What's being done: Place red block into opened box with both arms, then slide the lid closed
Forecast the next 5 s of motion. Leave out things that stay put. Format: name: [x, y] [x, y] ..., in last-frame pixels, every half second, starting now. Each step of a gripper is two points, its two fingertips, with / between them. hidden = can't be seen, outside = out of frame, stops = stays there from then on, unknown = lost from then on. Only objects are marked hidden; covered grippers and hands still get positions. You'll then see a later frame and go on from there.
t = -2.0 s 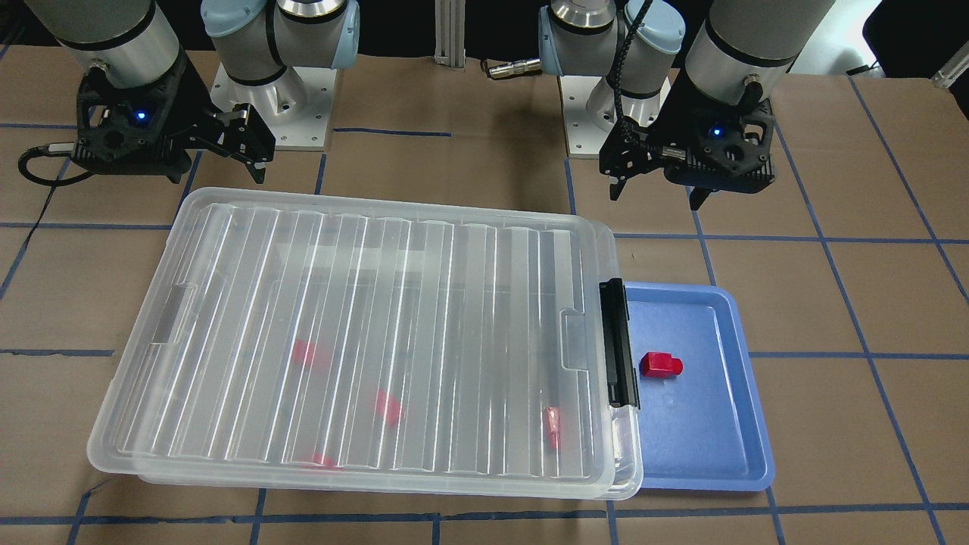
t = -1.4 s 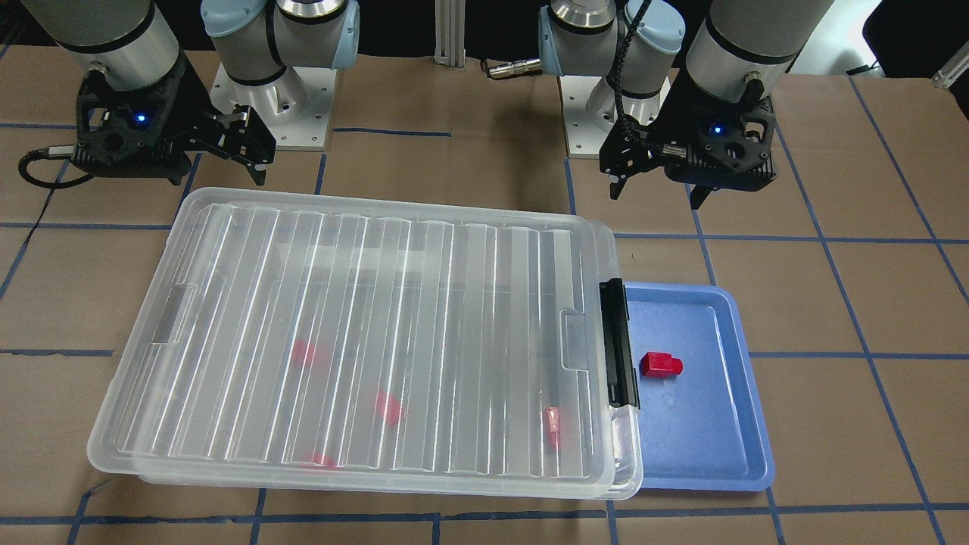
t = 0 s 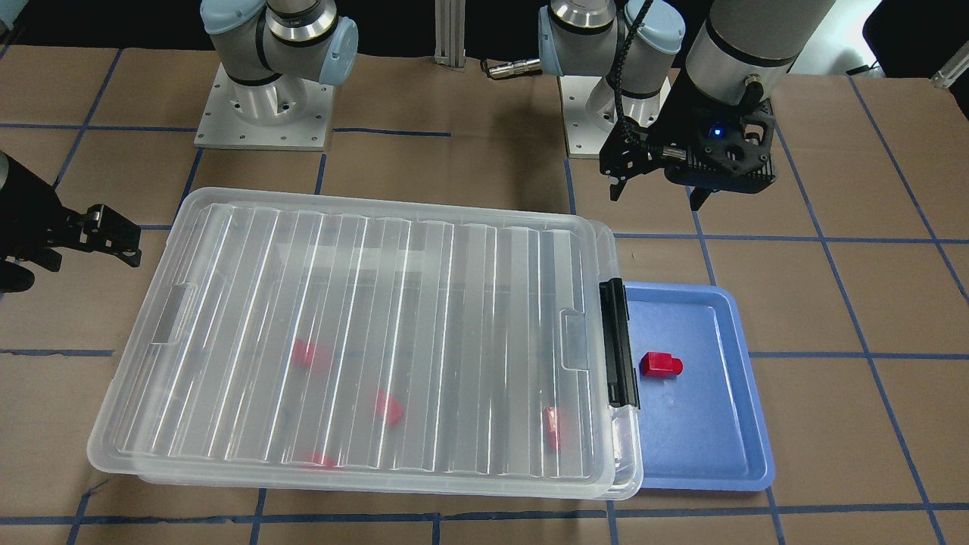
clear ribbed plastic lid: [368, 341] [365, 341] [361, 341] [347, 340] [303, 337] [260, 335] [226, 333] [219, 333] [212, 333] stops
red block: [660, 365] [660, 365] [660, 365] [660, 365] [660, 365] [660, 365] [660, 365] [660, 365] [660, 365] [666, 361] [677, 354]
robot's left gripper: [688, 206]/[616, 197] [688, 210]/[615, 200] [683, 224]/[612, 205] [682, 248]/[624, 202] [673, 281]/[644, 221] [688, 303]/[673, 242] [703, 343]/[693, 284] [689, 380]/[679, 324] [670, 396]/[662, 343] [656, 389]/[651, 342] [661, 375]/[659, 354]
robot's right gripper: [138, 257]/[64, 261] [158, 275]/[91, 278] [171, 277]/[107, 280] [152, 278]/[85, 282] [106, 276]/[34, 279] [62, 268]/outside [20, 259]/outside outside outside [28, 220]/outside [175, 194]/[95, 182]

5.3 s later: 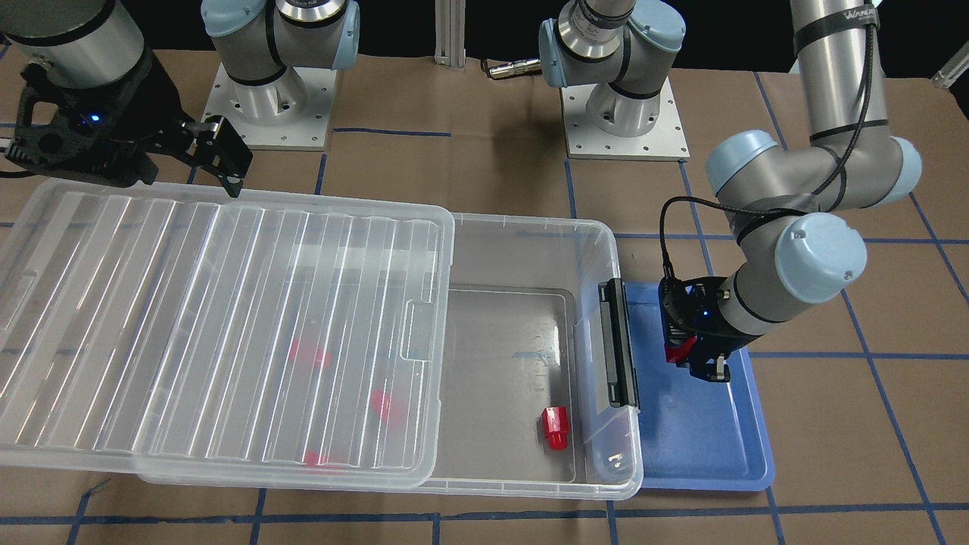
clear ribbed plastic lid: [210, 333] [210, 333] [210, 333] [210, 333] [210, 333] [210, 333] [210, 333] [210, 333] [210, 333] [213, 333] [230, 333]
red block: [683, 350] [660, 311] [614, 309] [556, 329] [532, 342] [531, 349] [530, 356] stops
robot's left gripper: [679, 364]/[676, 343] [679, 327]/[675, 304] [586, 302]/[584, 280] [540, 335]/[539, 313] [529, 366]/[528, 346] [528, 376]/[527, 342] [545, 345]/[541, 288] [580, 294]/[554, 235] [617, 265]/[553, 227] [668, 223]/[593, 215] [682, 195]/[610, 191]
robot's right gripper: [230, 191]/[151, 179] [249, 190]/[170, 181] [251, 190]/[173, 181] [249, 190]/[172, 181] [249, 190]/[171, 181] [247, 190]/[169, 181] [212, 195]/[132, 183] [47, 201]/outside outside outside [6, 251]/outside

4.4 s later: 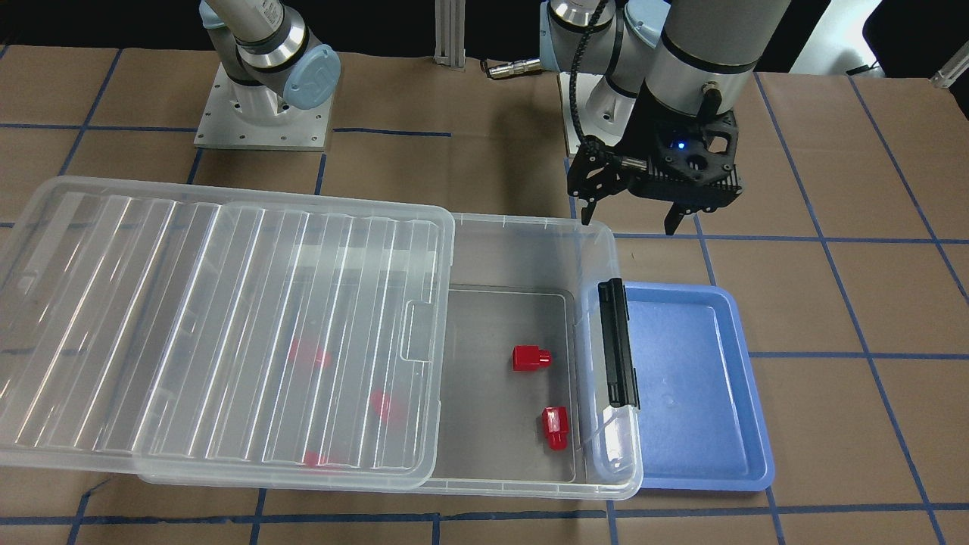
clear ribbed plastic lid: [210, 333] [228, 333] [245, 333] [270, 335] [299, 338] [323, 340] [342, 341] [361, 342] stops
robot's left gripper: [661, 230]/[586, 220] [682, 195]/[609, 191] [687, 195]/[615, 192] [684, 189]/[613, 185] stops
robot's right gripper: outside [1, 251]/outside [31, 251]/outside [74, 243]/[14, 237] [102, 247]/[42, 245] [126, 253]/[64, 253] [149, 257]/[87, 257] [138, 259]/[72, 259] [101, 252]/[22, 250] [201, 226]/[120, 220] [249, 191]/[171, 185]

